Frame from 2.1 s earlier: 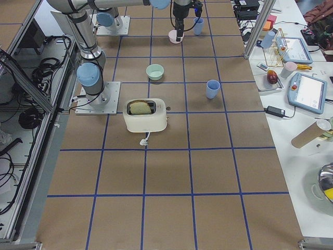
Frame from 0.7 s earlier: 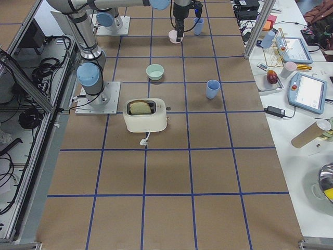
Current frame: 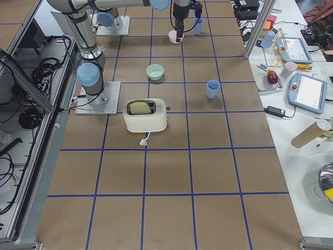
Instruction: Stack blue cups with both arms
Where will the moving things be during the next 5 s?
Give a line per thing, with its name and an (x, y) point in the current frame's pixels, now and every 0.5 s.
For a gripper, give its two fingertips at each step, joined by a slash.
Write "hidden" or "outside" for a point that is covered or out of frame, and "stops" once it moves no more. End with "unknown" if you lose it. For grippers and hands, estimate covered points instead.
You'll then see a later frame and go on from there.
blue cup: (198, 26) (198, 26) (198, 26) hidden hidden hidden hidden (184, 45) (184, 47) (184, 49) (185, 51)
blue cup: (213, 89) (213, 89) (213, 89) (213, 89) (213, 89) (213, 89) (213, 89) (212, 89) (211, 88) (209, 87) (206, 83)
robot's left gripper: outside outside/(189, 1) (198, 6)/(200, 12) (201, 17)/(202, 24) (199, 23)/(199, 28) (199, 25)/(199, 25) (199, 26)/(199, 26) (188, 43)/(188, 43) (186, 47)/(186, 48) (186, 48)/(186, 50) (185, 26)/(188, 33)
robot's right gripper: (177, 31)/(178, 42) (177, 31)/(178, 42) (179, 34)/(180, 45) (185, 42)/(185, 53) (195, 53)/(196, 64) (204, 66)/(207, 77) (209, 74)/(212, 86) (213, 83)/(216, 94) (213, 86)/(216, 98) (211, 93)/(212, 96) (208, 89)/(208, 89)

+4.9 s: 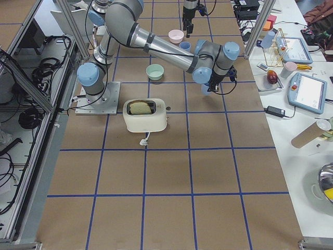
blue cup: (207, 86) (200, 61) (194, 43) (190, 40) (186, 36) (184, 35) (184, 37) (185, 39) (185, 43) stops
robot's left gripper: (185, 30)/(188, 37) outside/(181, 6) outside/(178, 0) outside stops
robot's right gripper: (208, 90)/(209, 91) (202, 69)/(202, 69) (193, 41)/(193, 41) (186, 31)/(186, 32) (184, 35)/(184, 35) (183, 37)/(183, 38) (184, 40)/(184, 40) (184, 41)/(184, 41) (184, 40)/(184, 43) (192, 33)/(191, 42) (190, 31)/(190, 41)

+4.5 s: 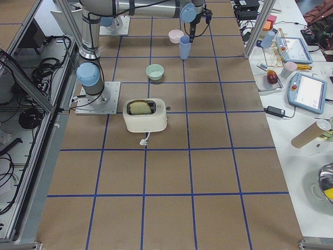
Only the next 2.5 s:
robot's right gripper: (192, 33)/(191, 42) (190, 31)/(190, 40) (187, 32)/(187, 43) (184, 38)/(184, 48) (180, 37)/(179, 47) (179, 35)/(178, 45)

